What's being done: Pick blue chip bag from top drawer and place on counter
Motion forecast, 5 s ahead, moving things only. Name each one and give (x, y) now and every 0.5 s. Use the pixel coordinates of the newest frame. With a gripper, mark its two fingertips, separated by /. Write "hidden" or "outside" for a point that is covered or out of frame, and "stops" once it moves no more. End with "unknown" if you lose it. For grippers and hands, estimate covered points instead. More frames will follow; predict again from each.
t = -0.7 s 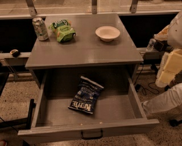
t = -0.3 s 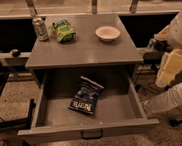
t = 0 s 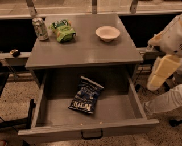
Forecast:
robot gripper: (150, 88)/(148, 42) (138, 102)/(137, 59) (127, 111)/(125, 70) (116, 118)/(112, 78) (105, 124)/(100, 86) (106, 114)/(105, 79) (109, 104)/(113, 73) (102, 100)/(106, 75) (94, 96)/(98, 78) (91, 92)/(95, 82) (91, 88)/(92, 84)

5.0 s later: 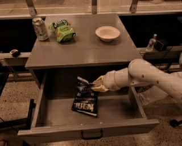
blue Kettle chip bag: (86, 97) (83, 98) (79, 98) (88, 83) (97, 67) (95, 66) (85, 58) (77, 51) (78, 48) (80, 45) (82, 42)
robot gripper: (91, 88)/(92, 84) (84, 88)/(84, 84) (77, 88)/(76, 84) (88, 72)/(88, 66) (100, 55)/(100, 49) (98, 54)/(98, 48) (89, 47)/(90, 42) (81, 41)/(83, 36) (83, 39)/(85, 35) (85, 36)/(87, 32) (86, 34)/(88, 31)

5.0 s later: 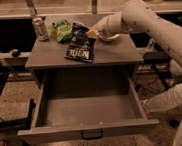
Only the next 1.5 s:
robot gripper: (86, 34)/(88, 31) (83, 39)/(91, 28) (88, 43)/(102, 22) (94, 46)/(113, 18)

